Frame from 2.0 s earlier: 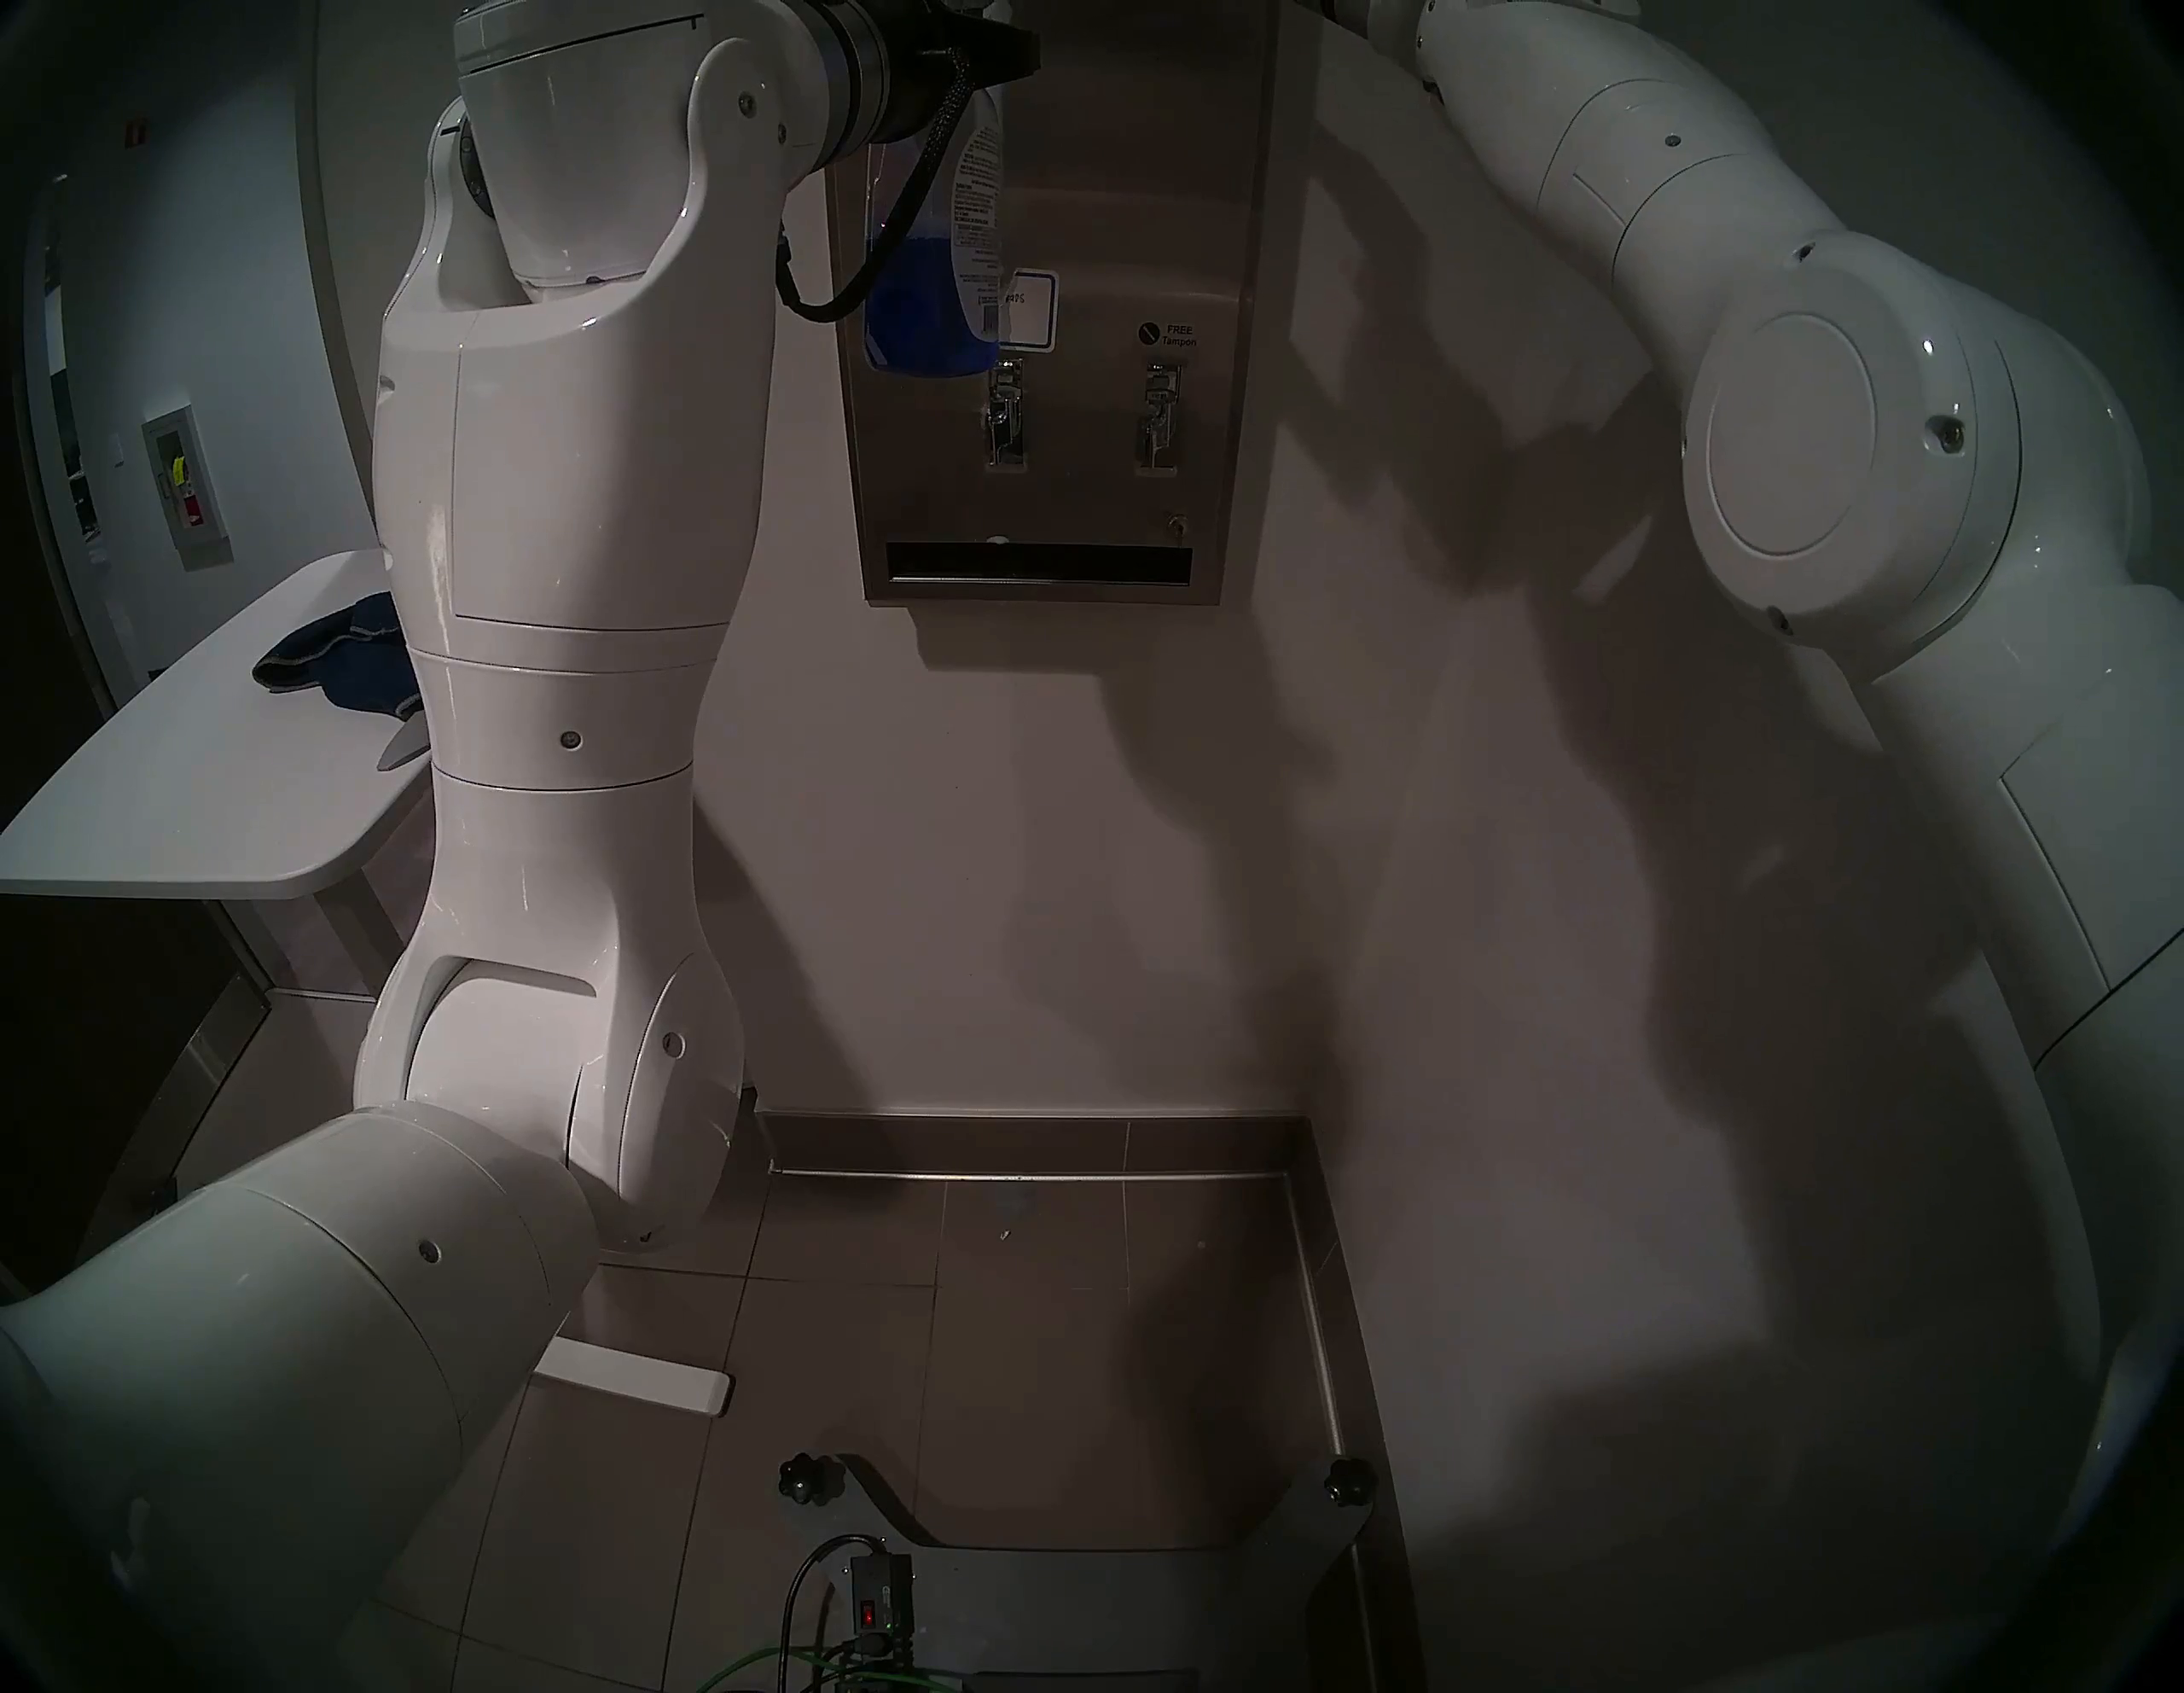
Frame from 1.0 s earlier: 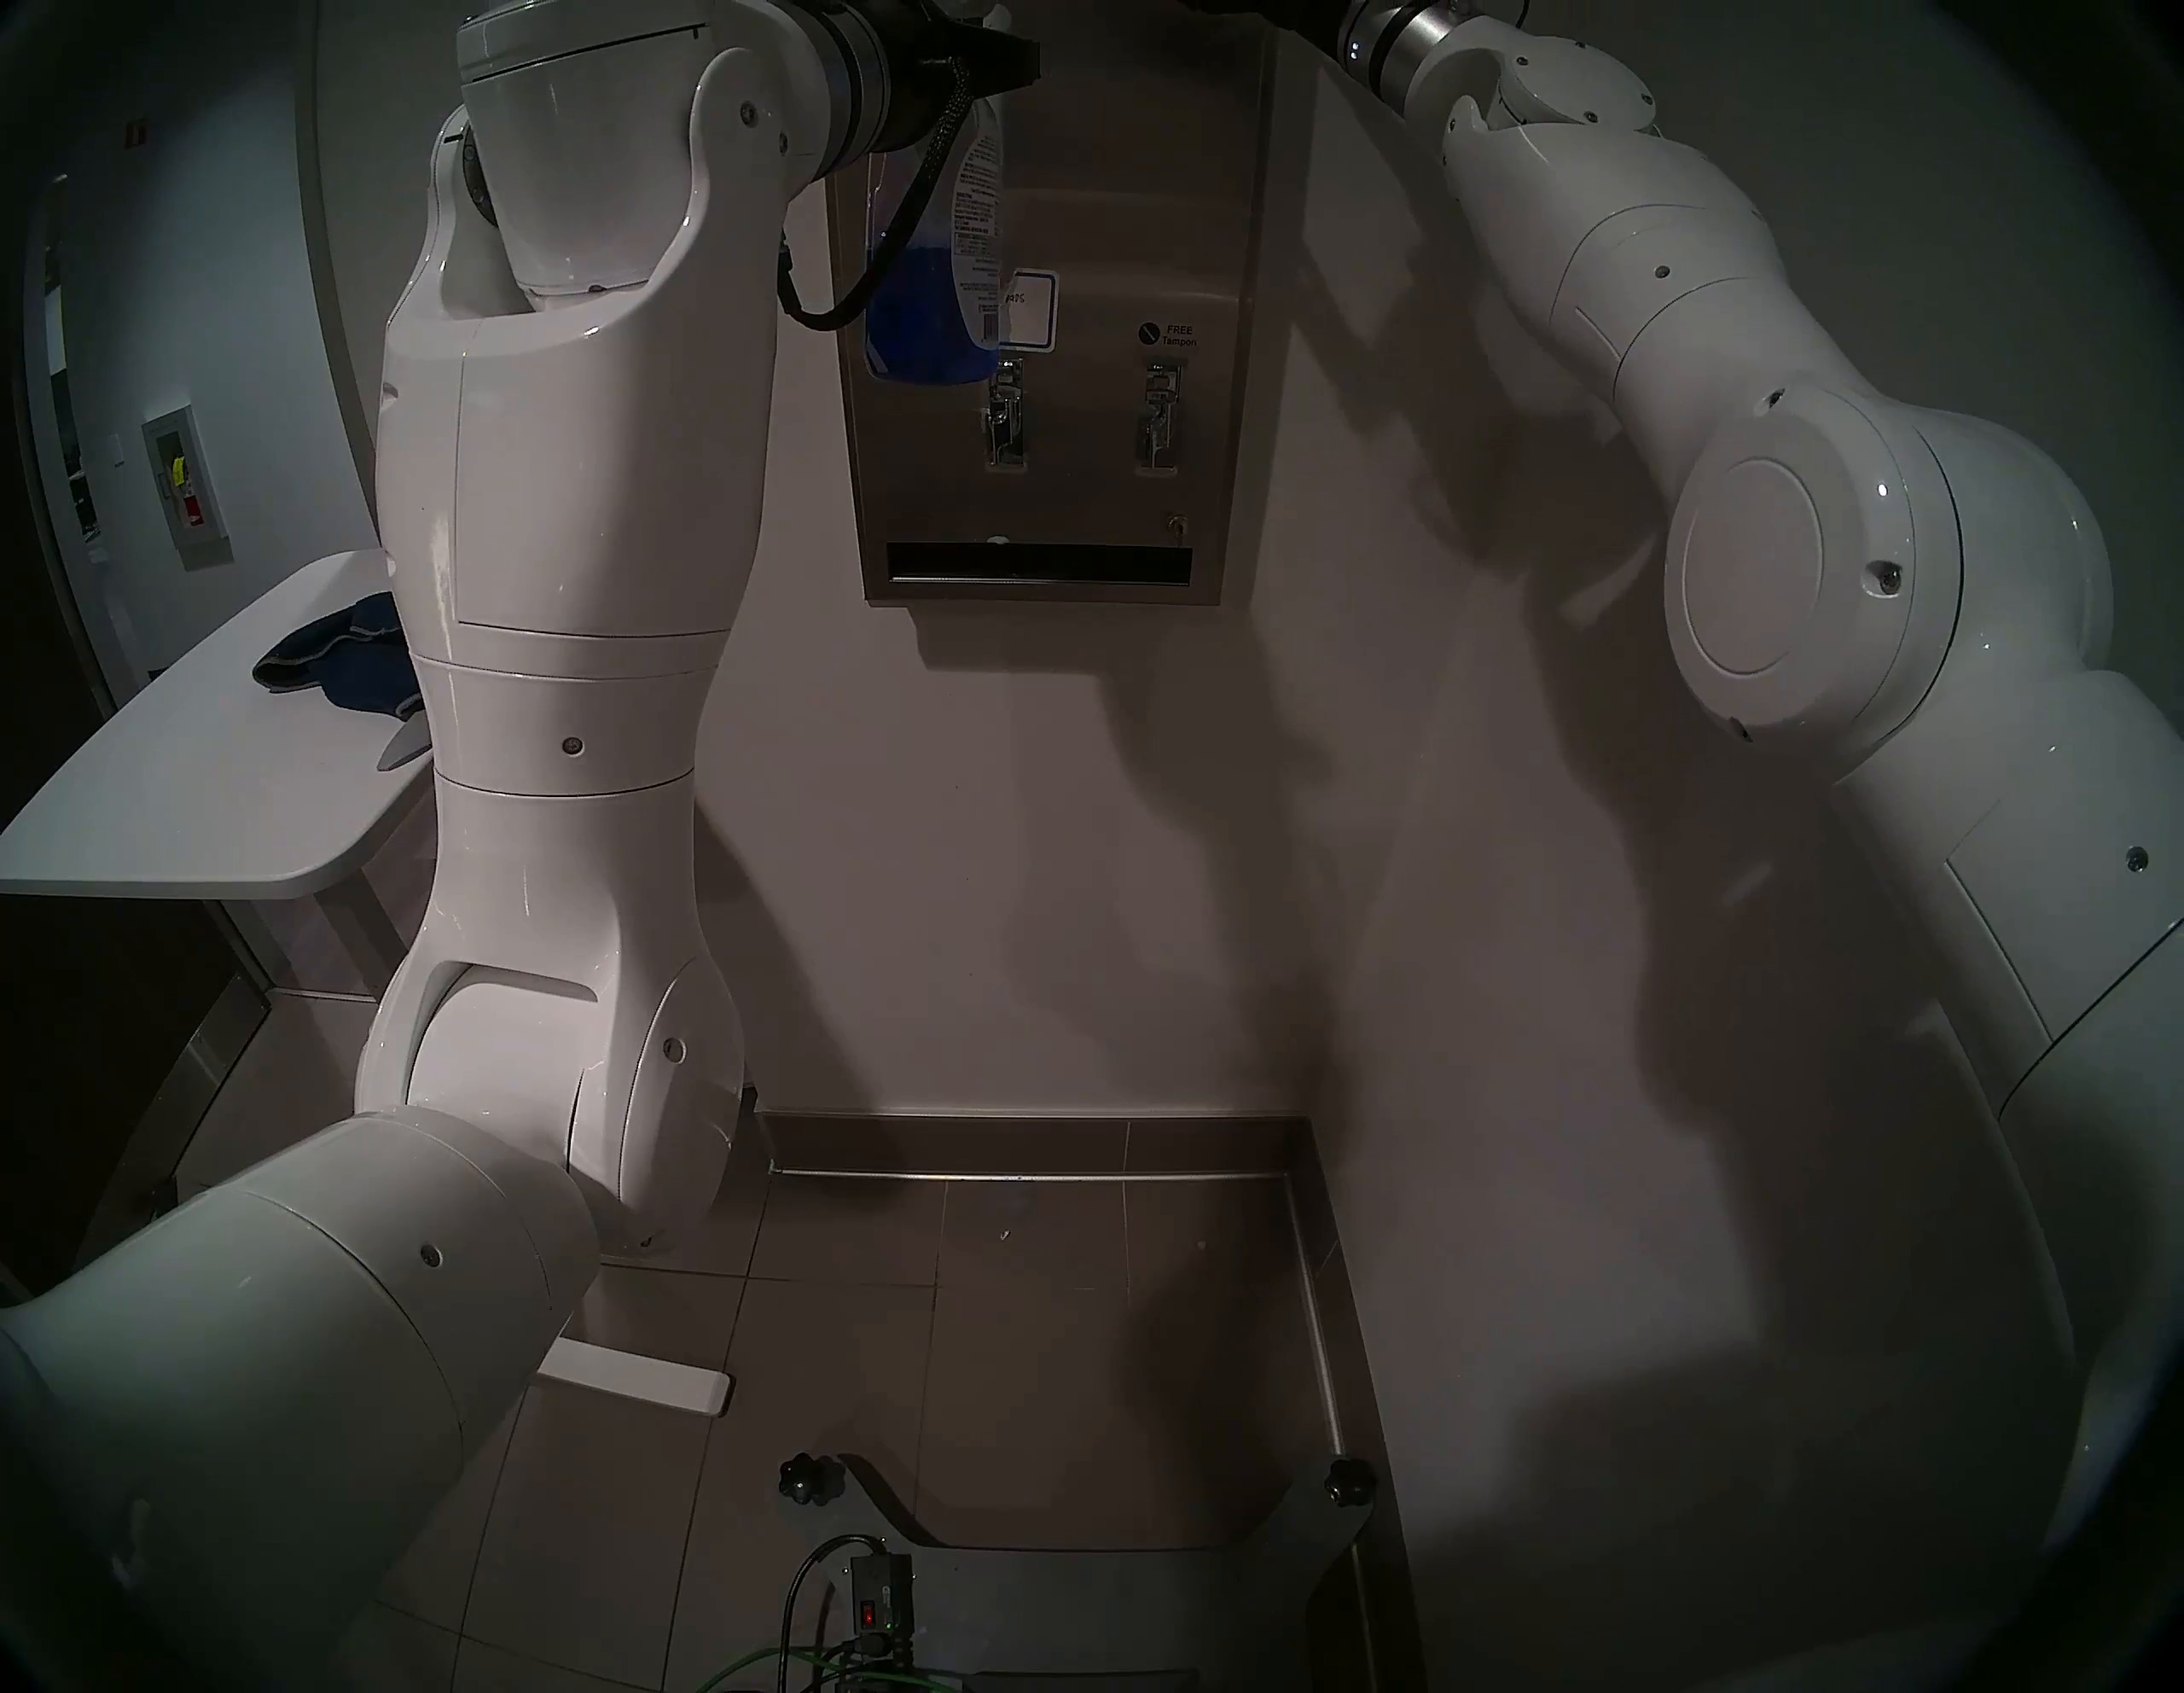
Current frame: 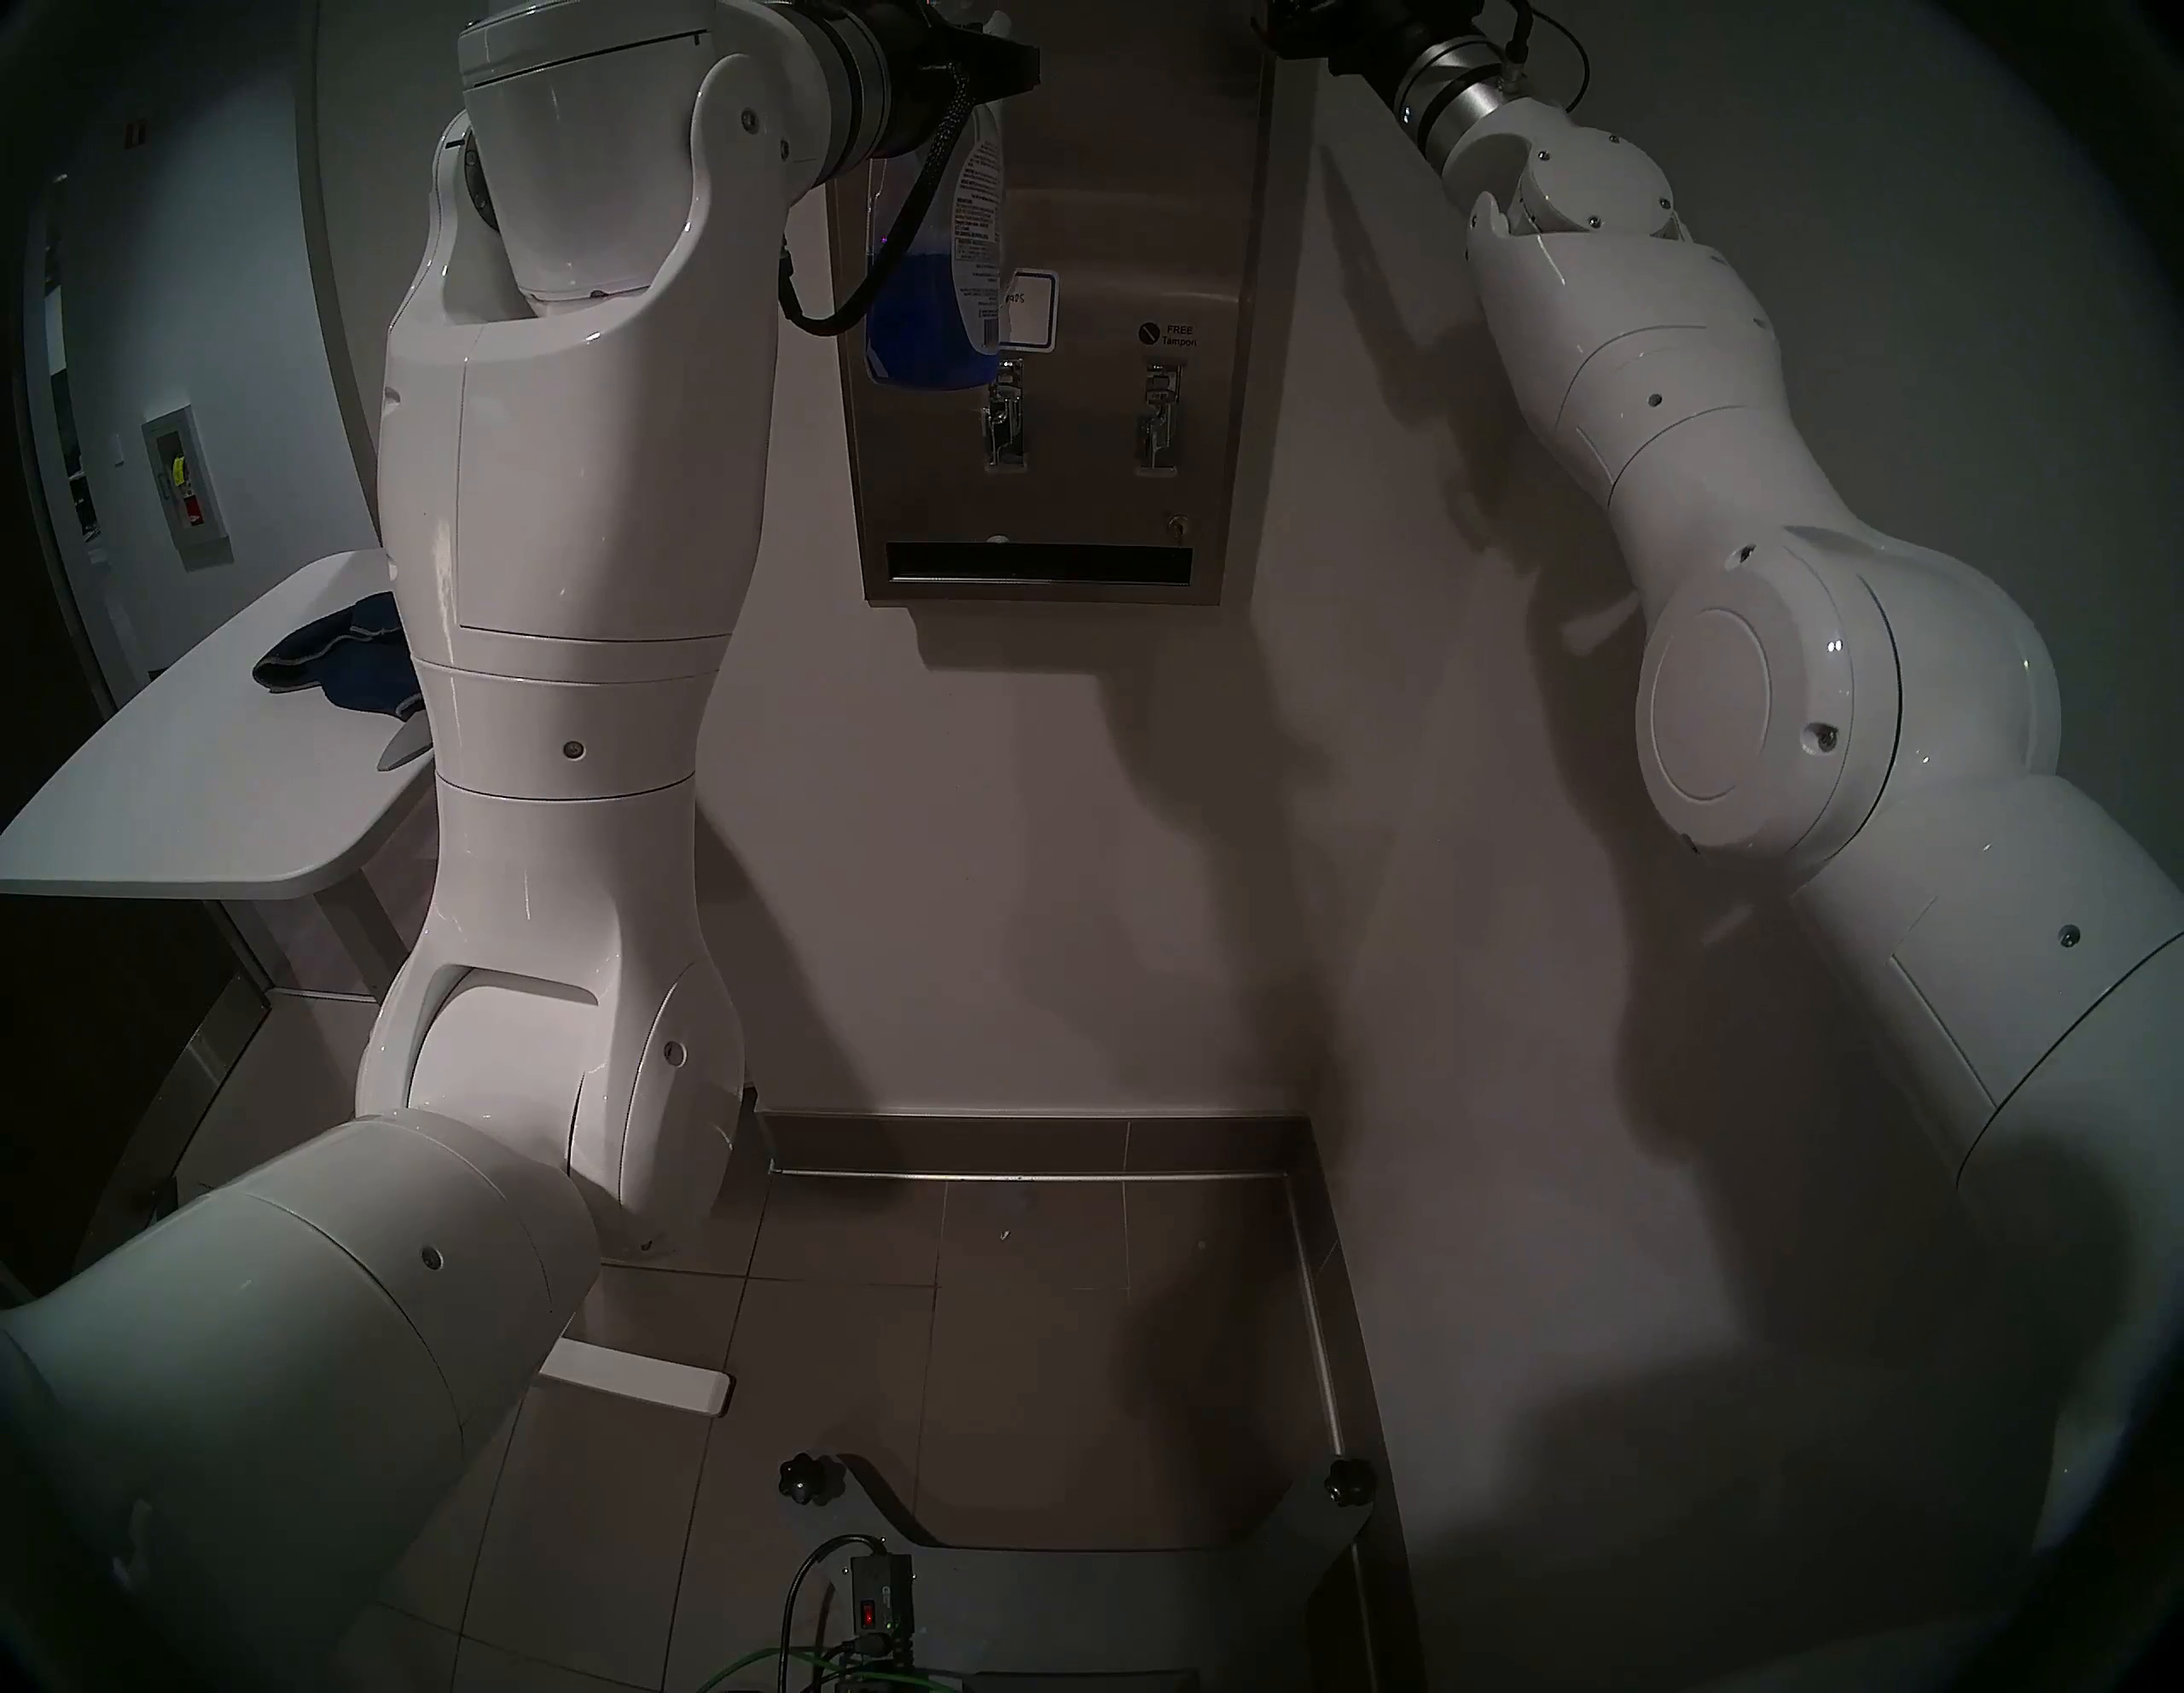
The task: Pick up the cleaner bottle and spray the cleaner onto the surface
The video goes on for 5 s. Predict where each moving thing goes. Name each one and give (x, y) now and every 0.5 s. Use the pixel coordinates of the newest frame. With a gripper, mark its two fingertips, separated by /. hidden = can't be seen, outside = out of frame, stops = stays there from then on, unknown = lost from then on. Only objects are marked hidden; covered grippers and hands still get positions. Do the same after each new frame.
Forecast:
spray bottle with blue cleaner: (935, 160) (935, 167) (935, 172) (935, 176) (932, 170) (928, 160) (763, 109) hidden (229, 307) (240, 439) (264, 573)
robot's left gripper: (906, 38)/(953, 36) (906, 44)/(954, 42) (907, 49)/(954, 48) (907, 53)/(954, 52) (907, 53)/(954, 52) (898, 38)/(946, 37) outside outside/(519, 53) outside outside (237, 516)/(275, 512)
robot's right gripper: outside outside/(1300, 9) (1416, 15)/(1308, 38) (1412, 40)/(1299, 73) (1408, 42)/(1289, 78) (1416, 51)/(1289, 85) (1449, 65)/(1315, 93) (1480, 84)/(1341, 108) (1498, 114)/(1355, 137) (1514, 142)/(1369, 165) (1519, 166)/(1374, 191)

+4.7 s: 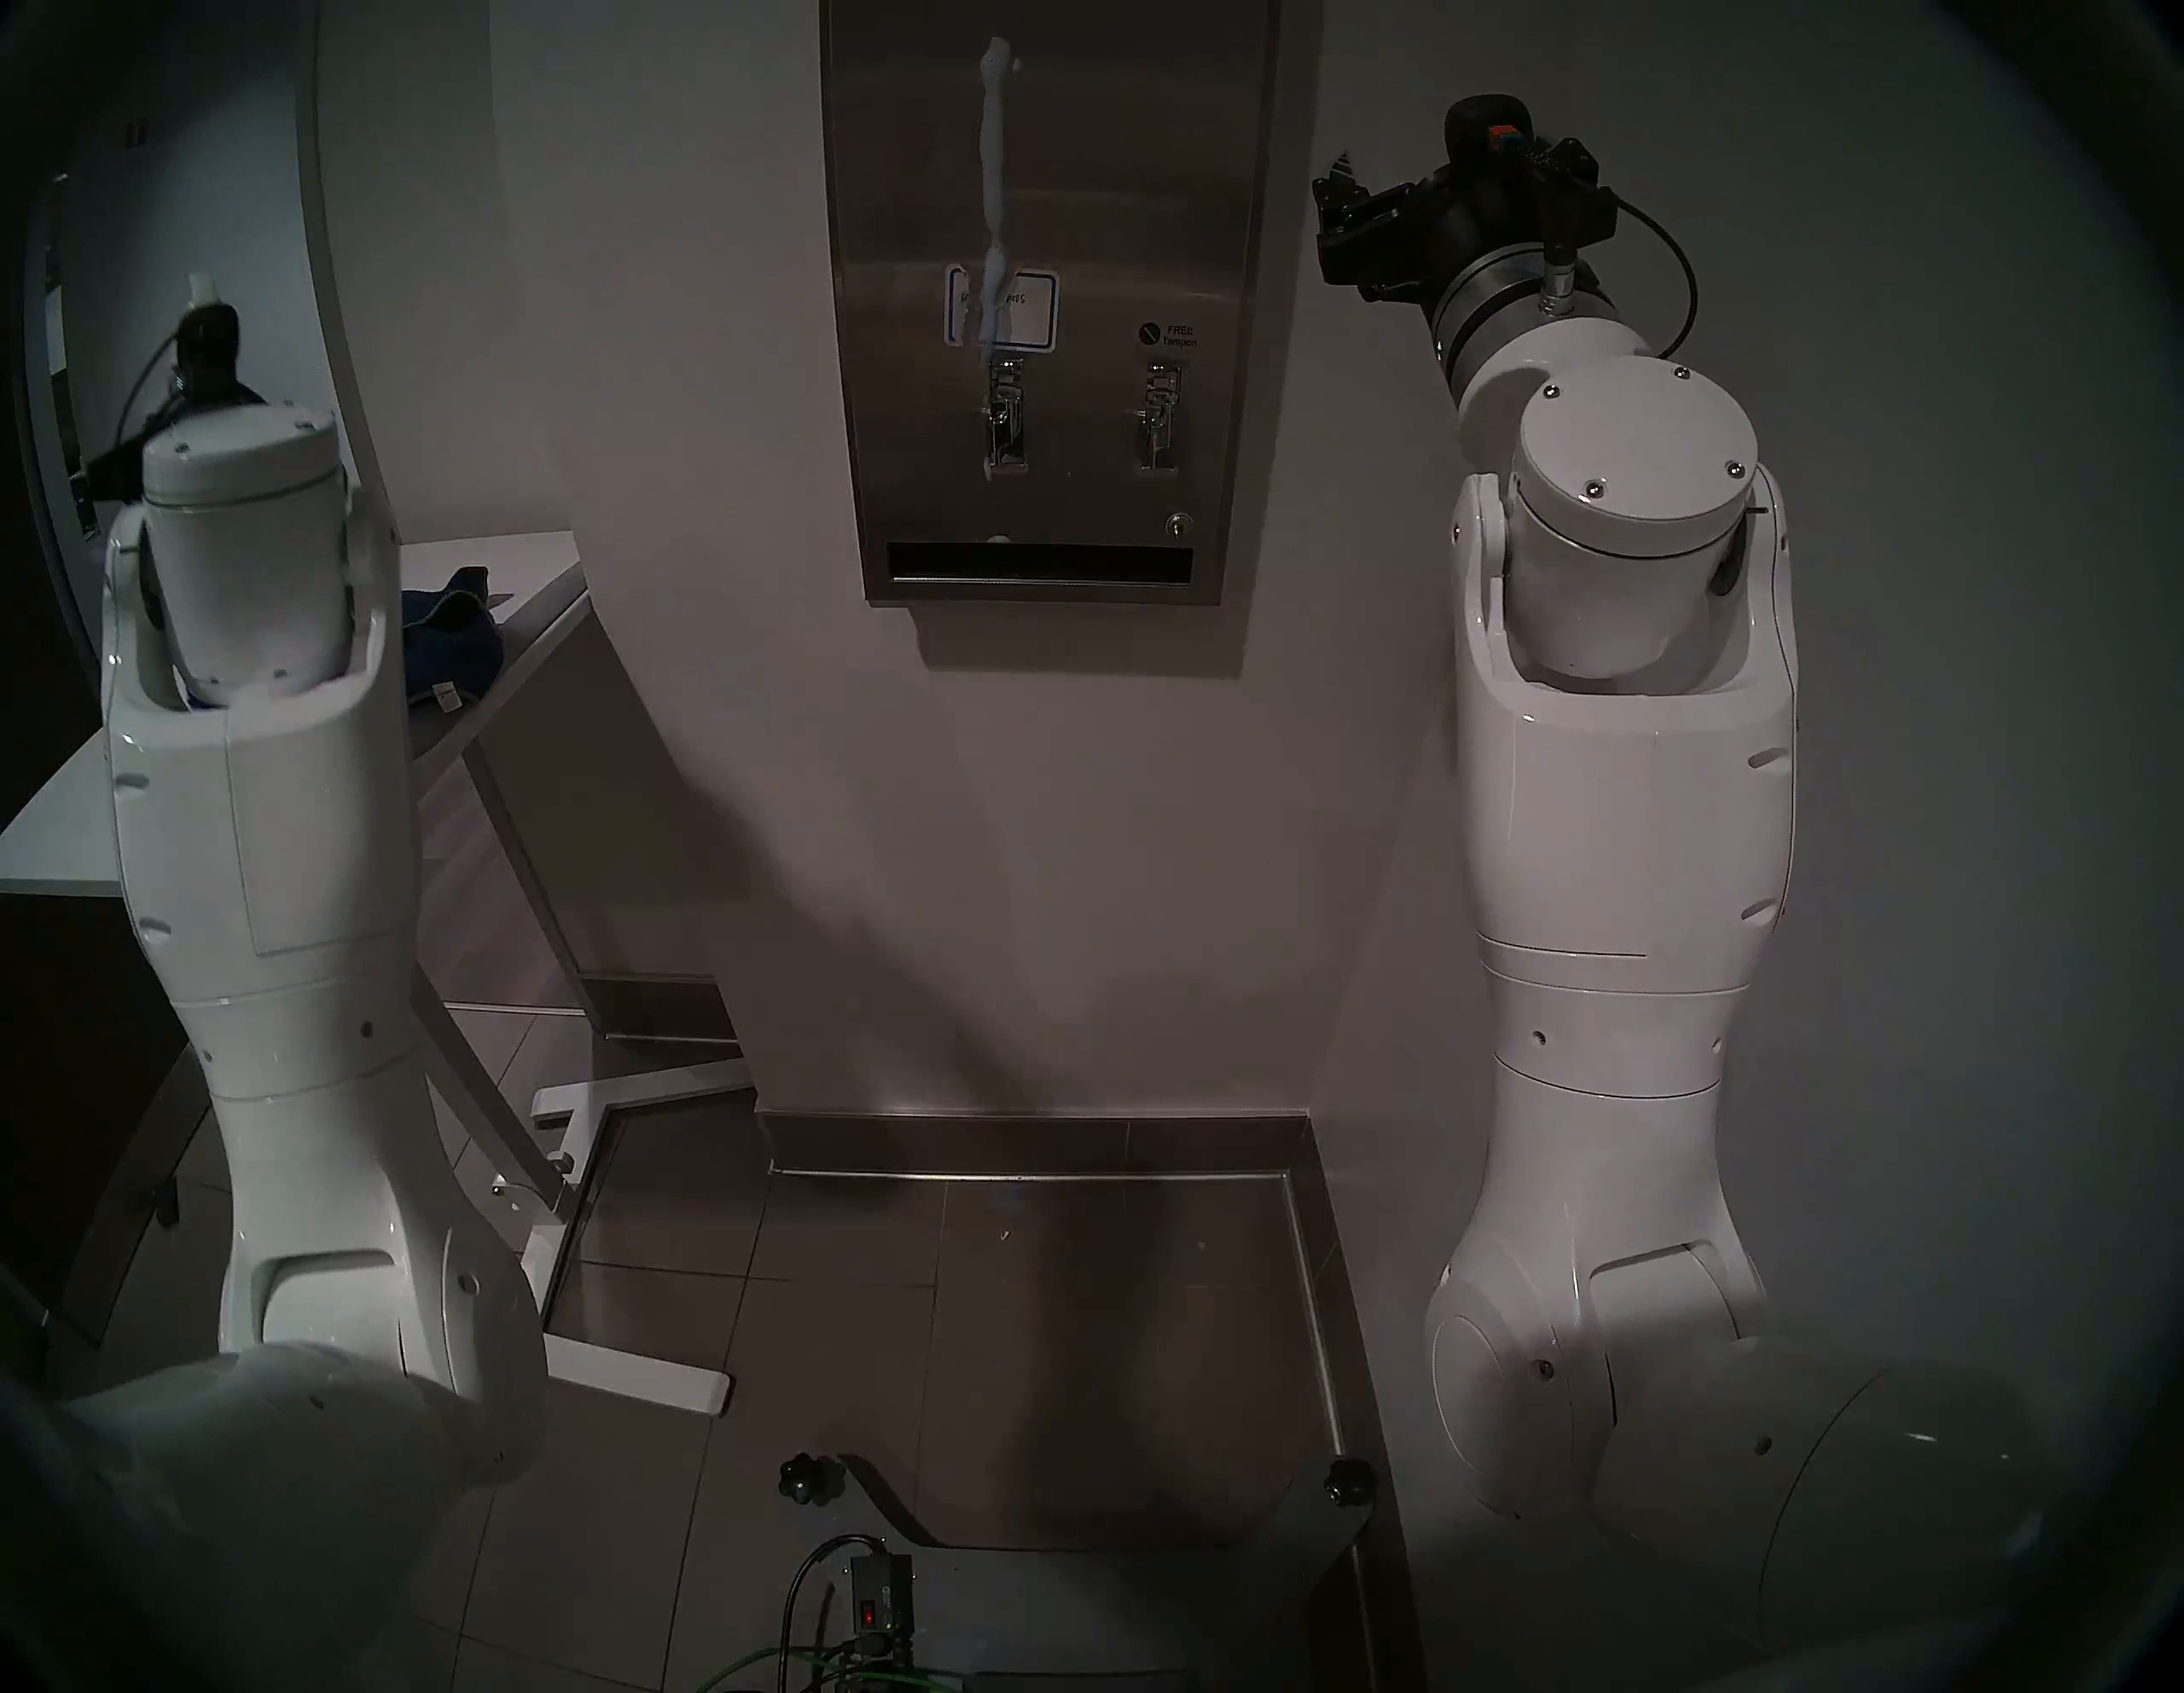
spray bottle with blue cleaner: (246, 505) (276, 618) (235, 631) (239, 631) (222, 640) (205, 649) stops
robot's left gripper: (200, 435)/(224, 419) (205, 543)/(241, 536) (171, 568)/(201, 555) (182, 564)/(214, 551) (164, 586)/(195, 571) (143, 605)/(227, 560) outside/(214, 418) outside outside/(513, 75) (639, 105)/(770, 99) (650, 157)/(786, 154)

